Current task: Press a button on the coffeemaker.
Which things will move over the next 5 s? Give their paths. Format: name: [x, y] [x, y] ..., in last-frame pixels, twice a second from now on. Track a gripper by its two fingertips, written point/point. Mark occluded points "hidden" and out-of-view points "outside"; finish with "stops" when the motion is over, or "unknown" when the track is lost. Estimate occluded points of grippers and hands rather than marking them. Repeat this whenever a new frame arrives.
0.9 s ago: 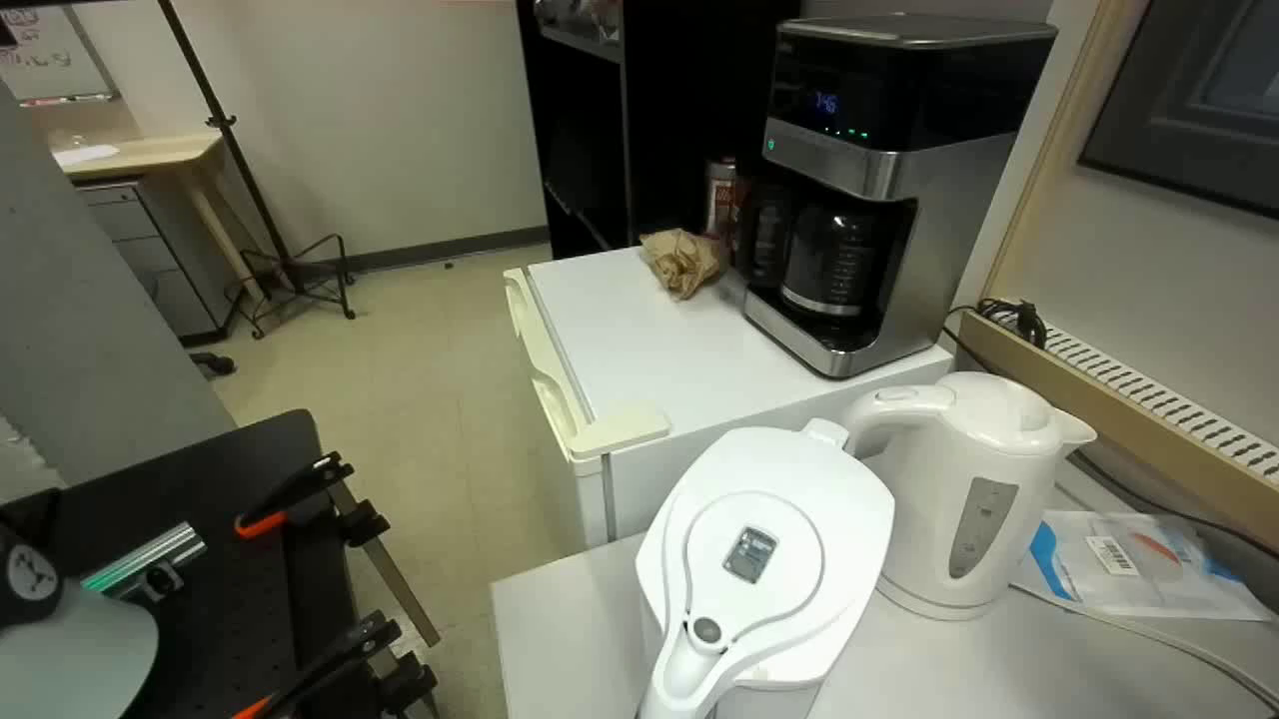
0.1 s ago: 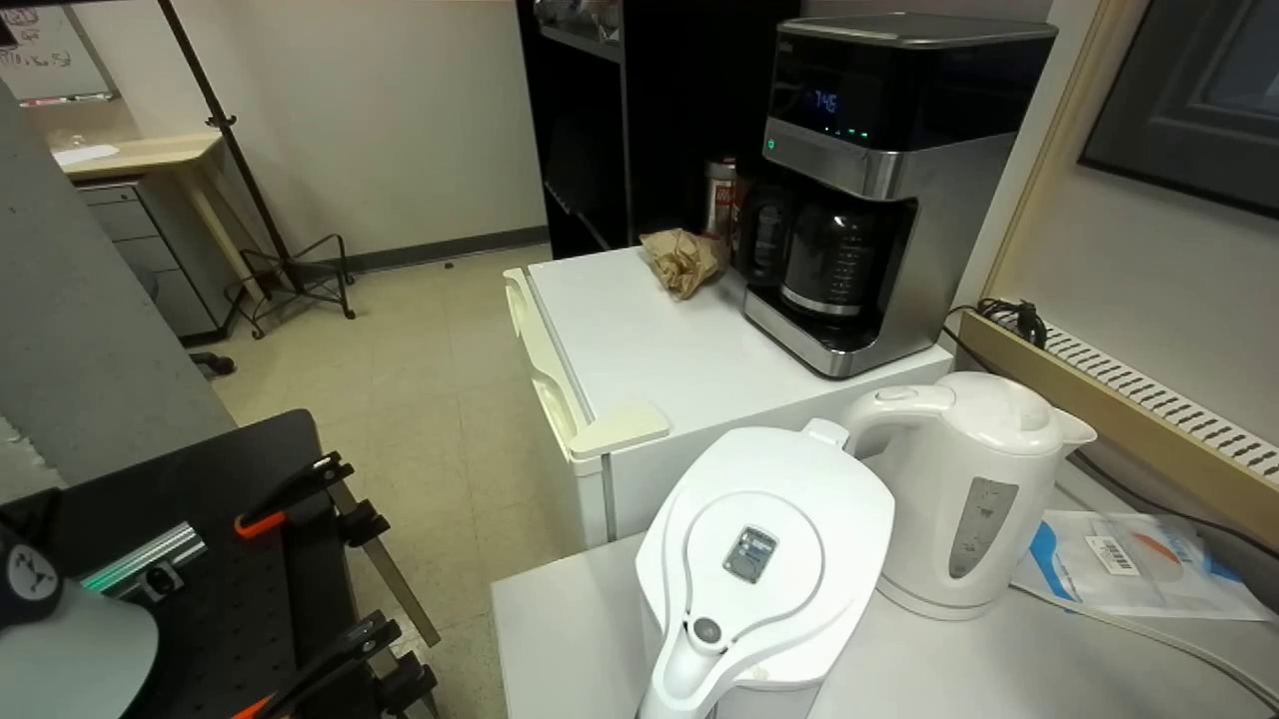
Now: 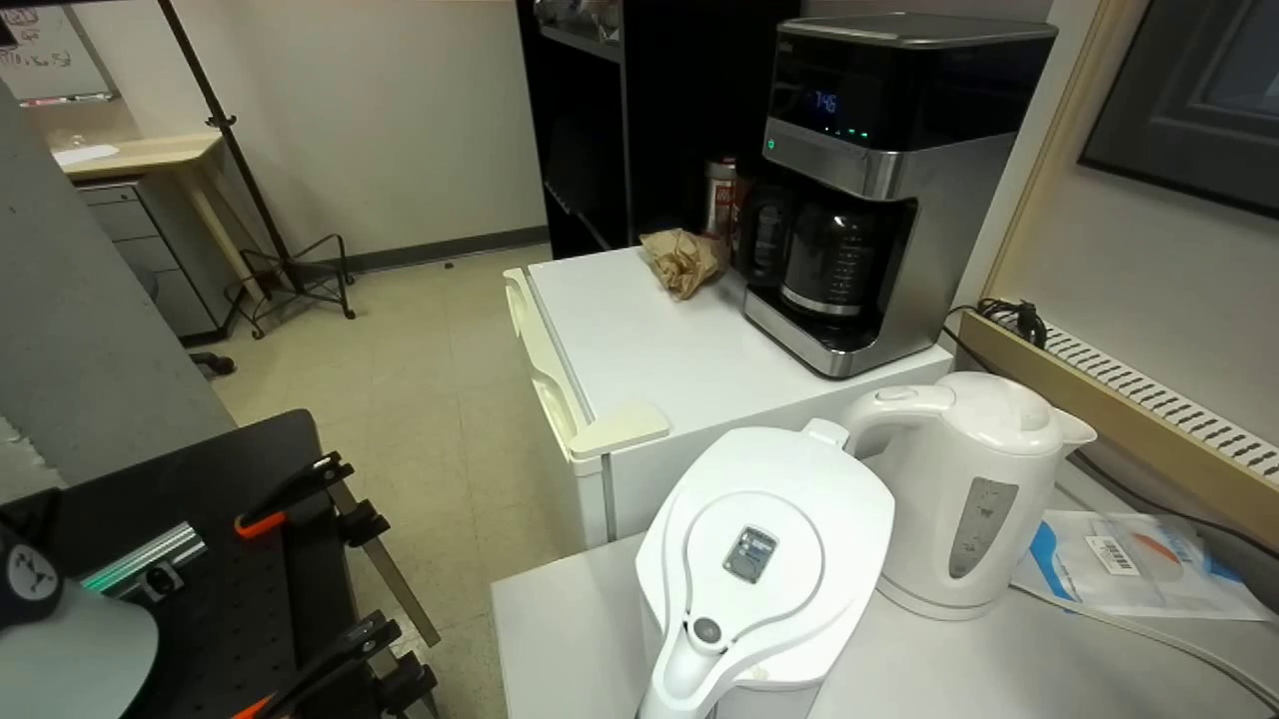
black two-finger robot gripper: outside outside [500, 72]/[570, 28] [646, 100]/[682, 79] [739, 126]/[751, 118] [793, 147]/[804, 139] [816, 155]/[826, 147] [824, 157]/[834, 149] stops

